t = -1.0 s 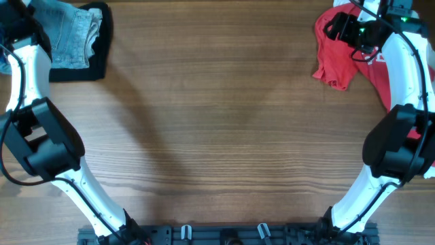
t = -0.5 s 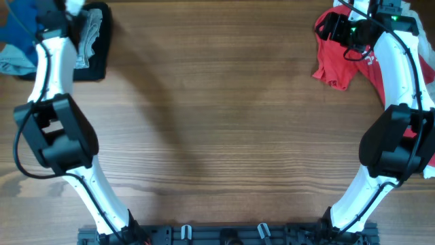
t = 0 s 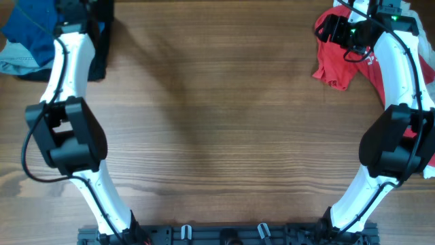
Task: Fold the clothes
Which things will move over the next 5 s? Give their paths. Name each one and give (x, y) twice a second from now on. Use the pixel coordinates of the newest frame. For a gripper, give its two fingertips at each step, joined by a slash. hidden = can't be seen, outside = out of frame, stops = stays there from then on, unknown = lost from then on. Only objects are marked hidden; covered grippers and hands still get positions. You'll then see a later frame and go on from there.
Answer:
robot's left gripper: outside (22, 24)/(53, 13) (30, 34)/(61, 23) (71, 11)/(113, 7) (144, 45)/(185, 47) (178, 68)/(217, 76) (107, 20)/(153, 19) (92, 89)/(130, 87) (95, 121)/(132, 118) (95, 129)/(131, 125) (99, 133)/(133, 127)
robot's right gripper: (316, 32)/(340, 41) (315, 36)/(339, 45) (313, 36)/(341, 45) (336, 10)/(373, 12) (346, 0)/outside stops

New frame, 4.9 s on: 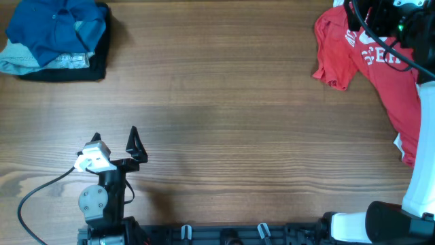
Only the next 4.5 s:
robot's right gripper: (346, 1)/outside (346, 1)/outside (344, 26)/(387, 27) (288, 105)/(324, 92) (291, 128)/(326, 121) (293, 131)/(329, 123) stops

